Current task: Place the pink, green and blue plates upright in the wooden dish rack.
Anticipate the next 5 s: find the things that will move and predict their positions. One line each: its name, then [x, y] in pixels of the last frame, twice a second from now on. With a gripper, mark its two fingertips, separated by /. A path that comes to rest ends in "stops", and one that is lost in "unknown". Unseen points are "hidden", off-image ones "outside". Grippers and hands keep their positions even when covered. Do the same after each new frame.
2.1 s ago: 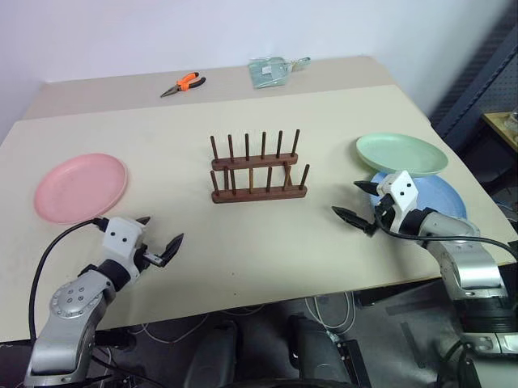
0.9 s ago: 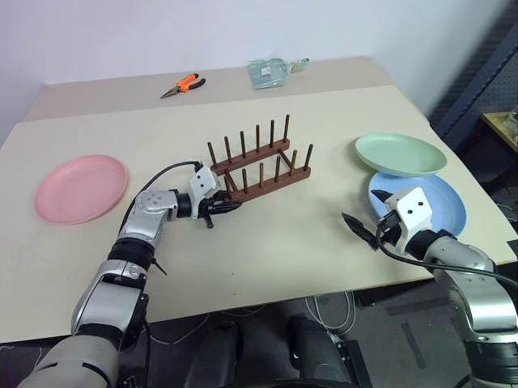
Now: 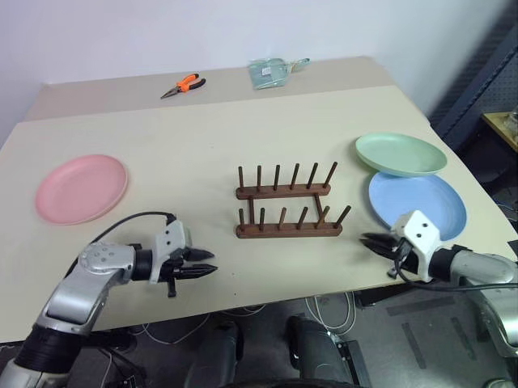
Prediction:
wooden dish rack: [289, 205] [291, 196] [282, 171] stops
pink plate: [83, 188] [83, 188] [83, 188] [83, 188] [89, 182] [141, 142] [253, 74] [283, 86] [313, 98] [329, 119] [325, 138]
left gripper: [215, 255]/[218, 268] [253, 230]/[257, 234] [240, 205]/[243, 209] [128, 184]/[133, 181] [70, 204]/[67, 195] [109, 171]/[108, 166] [204, 98]/[208, 93] [221, 134]/[230, 138] [238, 170]/[251, 183] [252, 194]/[267, 213] [255, 202]/[270, 220]
right gripper: [359, 239]/[363, 234] [321, 226]/[324, 224] [316, 199]/[319, 196] [274, 230]/[287, 195] [266, 230]/[278, 192] [270, 189]/[281, 168] [270, 108]/[266, 145] [292, 119]/[296, 141] [314, 130]/[326, 136] [327, 144]/[345, 136] [352, 168]/[374, 146]

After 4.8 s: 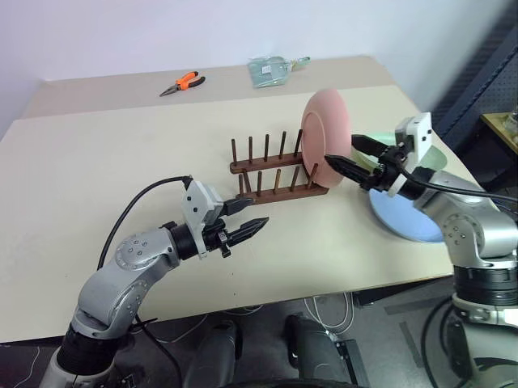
green plate: [401, 154] [401, 154] [409, 130] [365, 132] [322, 134] [288, 142] stops
blue plate: [418, 203] [418, 203] [418, 203] [418, 203] [418, 203] [418, 203] [422, 206] [423, 200] [379, 24] [256, 117] [252, 135]
left gripper: [254, 200]/[270, 217] [257, 205]/[270, 224] [256, 210]/[270, 229] [247, 206]/[261, 223] [238, 201]/[253, 218] [234, 198]/[249, 214] [242, 201]/[257, 218] [253, 200]/[267, 217] [216, 205]/[231, 219] [191, 215]/[206, 226] [199, 218]/[214, 230]
right gripper: [325, 156]/[350, 137] [393, 186]/[411, 161] [397, 164]/[401, 154] [355, 155]/[365, 148] [313, 147]/[329, 142] [284, 140]/[308, 123] [366, 209]/[384, 188] [393, 209]/[401, 202] [392, 2]/[409, 0] [263, 87]/[277, 87] [248, 104]/[262, 105]

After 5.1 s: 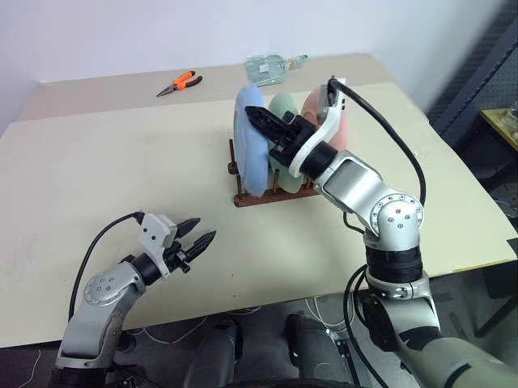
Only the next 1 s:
right gripper: [245, 108]/[259, 108] [257, 98]/[278, 78] [373, 197]/[389, 185]

